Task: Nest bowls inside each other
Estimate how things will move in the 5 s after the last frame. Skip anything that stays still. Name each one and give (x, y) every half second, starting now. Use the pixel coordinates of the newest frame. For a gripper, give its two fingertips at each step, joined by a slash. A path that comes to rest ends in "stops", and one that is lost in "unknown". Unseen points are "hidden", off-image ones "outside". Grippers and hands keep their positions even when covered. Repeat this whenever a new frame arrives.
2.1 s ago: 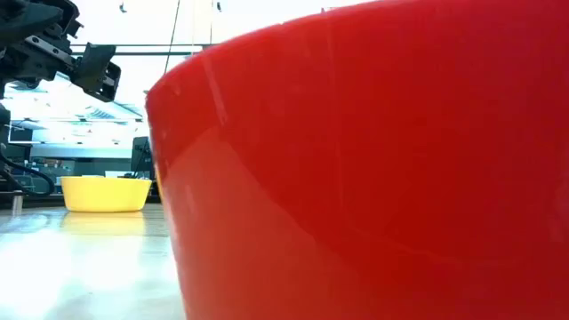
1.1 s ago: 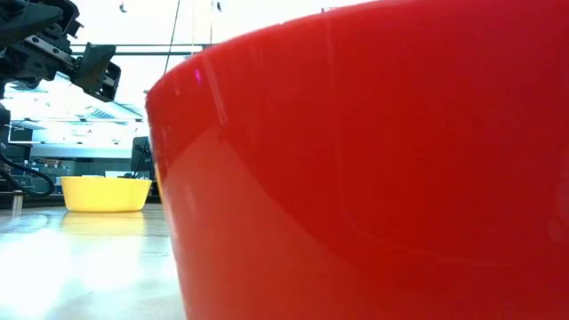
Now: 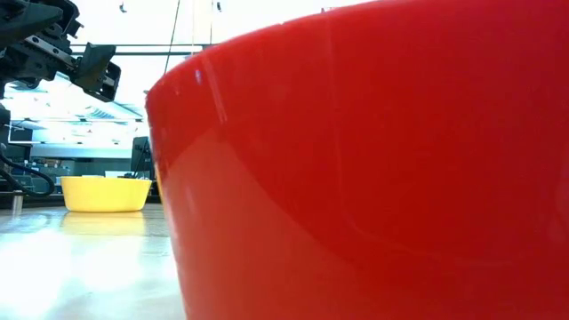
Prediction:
robot's left gripper: (114, 51)/(60, 15) (123, 55)/(77, 20) (137, 53)/(102, 22) (153, 75)/(137, 53) (155, 84)/(144, 66) stops
robot's right gripper: (460, 114)/(443, 129) (458, 116)/(444, 128) (454, 95)/(440, 111) (437, 104)/(432, 120) (476, 132)/(461, 153) (543, 121)/(524, 148) outside outside outside outside outside

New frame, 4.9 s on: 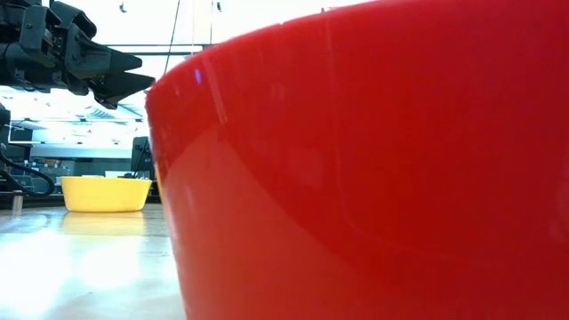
robot's left gripper: (155, 85)/(142, 68) (155, 85)/(142, 68) (155, 85)/(142, 68) (158, 98)/(146, 85) stops
robot's right gripper: outside (476, 186)/(476, 186) (366, 95)/(366, 95) (325, 127)/(325, 127) (309, 144)/(310, 144) (322, 149)/(322, 149) (321, 158)/(321, 158) (320, 174)/(320, 174) (318, 177)/(318, 177) (318, 185)/(321, 186) (307, 172)/(313, 172)

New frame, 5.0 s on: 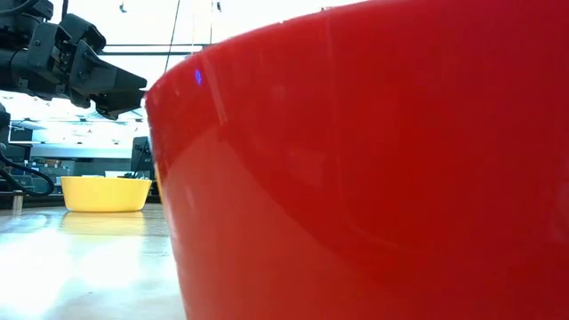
yellow bowl: (106, 194) (106, 194) (106, 194) (106, 194) (106, 194) (106, 194) (106, 194) (106, 194) (106, 194) (125, 194) hidden
robot's left gripper: (158, 101)/(146, 86) (158, 101)/(146, 87) (158, 113)/(149, 101) (158, 135)/(152, 127) (143, 167)/(144, 160) (126, 187)/(130, 179) (128, 193)/(133, 188) (130, 190)/(136, 187) (136, 186)/(140, 183) (138, 185)/(138, 185) (200, 88)/(200, 88)
robot's right gripper: (307, 172)/(313, 172) (269, 140)/(274, 143) (240, 122)/(245, 126) (305, 50)/(309, 59) (383, 78)/(385, 87) (401, 90)/(403, 96) (444, 60)/(438, 71) (484, 48)/(474, 59) (480, 54)/(472, 63) (480, 60)/(473, 69) (480, 63)/(473, 72)

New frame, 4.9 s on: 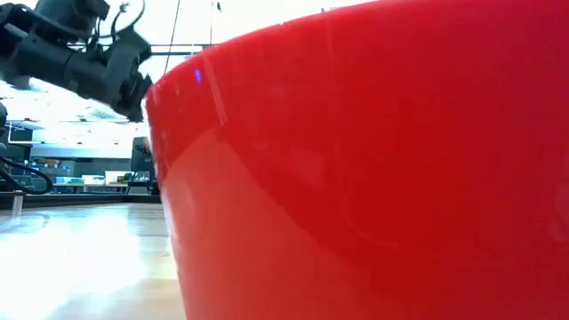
robot's left gripper: (193, 110)/(193, 110) (235, 76)/(235, 76) (305, 126)/(305, 126) (313, 155)/(313, 154) (311, 161)/(311, 161) (311, 160)/(313, 158) (302, 171)/(310, 168) (321, 146)/(326, 140) (321, 159)/(319, 149) (302, 171)/(300, 163) (294, 183)/(293, 178)
robot's right gripper: (480, 63)/(473, 72) (480, 63)/(473, 72) (480, 64)/(473, 72) (480, 64)/(473, 72) (480, 64)/(473, 72) (480, 63)/(473, 72) (480, 63)/(473, 72) (480, 64)/(473, 73) (481, 78)/(474, 87) stops

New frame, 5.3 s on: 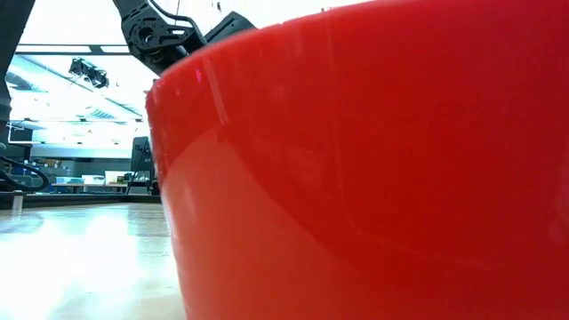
robot's left gripper: (291, 196)/(291, 193) (311, 174)/(311, 174) (336, 108)/(337, 108) (311, 125)/(311, 125) (300, 147)/(300, 147) (293, 156)/(293, 156) (291, 160)/(291, 160) (288, 163)/(291, 163) (288, 155)/(297, 153) (278, 177)/(288, 177) (283, 149)/(293, 149)

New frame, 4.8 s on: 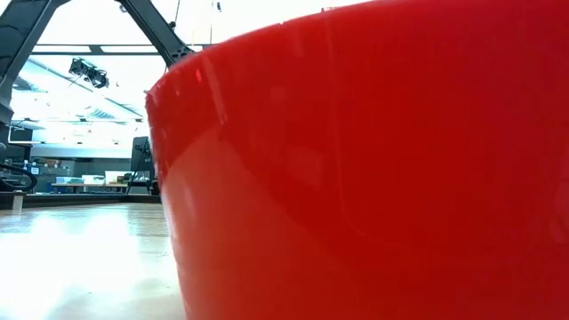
red bowl: (378, 171) (378, 171) (378, 171) (378, 171) (378, 171) (378, 171) (378, 171) (378, 171) (378, 171) (370, 183) (361, 197)
robot's left gripper: (276, 157)/(287, 158) (293, 149)/(299, 148) (307, 149)/(307, 149) (305, 164)/(305, 164) (325, 133)/(326, 133) (305, 100)/(303, 95) (314, 107)/(307, 75) (318, 87)/(309, 18) (314, 172)/(315, 124) (319, 182)/(323, 138) (324, 216)/(330, 190)
robot's right gripper: (481, 82)/(474, 90) (481, 83)/(474, 91) (481, 83)/(474, 90) (481, 81)/(474, 89) (482, 81)/(475, 89) (488, 82)/(479, 91) (493, 79)/(479, 92) (495, 79)/(478, 95) stops

